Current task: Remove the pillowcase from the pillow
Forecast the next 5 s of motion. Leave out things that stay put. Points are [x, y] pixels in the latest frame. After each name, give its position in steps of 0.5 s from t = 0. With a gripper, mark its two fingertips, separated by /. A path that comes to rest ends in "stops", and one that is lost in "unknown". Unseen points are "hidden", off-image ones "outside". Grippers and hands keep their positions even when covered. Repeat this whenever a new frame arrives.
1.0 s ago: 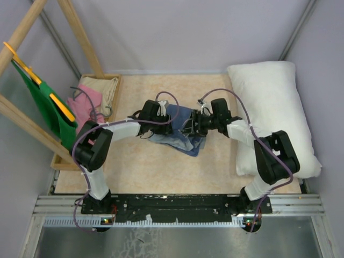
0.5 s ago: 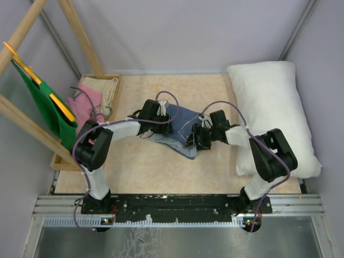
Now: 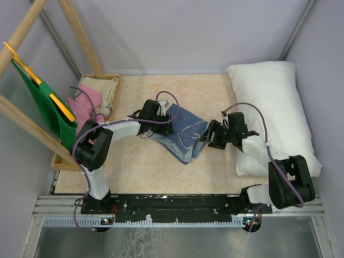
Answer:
blue pillowcase: [181, 133] [181, 133] [183, 128] [188, 125] [189, 125] [192, 124] [204, 118] [210, 117] [213, 117] stops
robot's left gripper: [166, 132]/[173, 132] [166, 132]/[169, 132] [173, 137]/[175, 137] [172, 122]/[181, 122] [161, 130]/[167, 131] [164, 126]/[170, 127] [180, 115]/[186, 115] [187, 117]/[194, 118] [179, 109]/[193, 110] [133, 93]/[149, 92] [120, 106]/[137, 105]
robot's right gripper: [199, 140]/[207, 145] [191, 131]/[191, 131] [195, 120]/[195, 120] [204, 103]/[208, 106] [187, 111]/[187, 111] [189, 126]/[189, 126] [203, 119]/[203, 119] [211, 115]/[211, 115] [207, 97]/[217, 104] [216, 84]/[227, 92] [217, 96]/[230, 103]

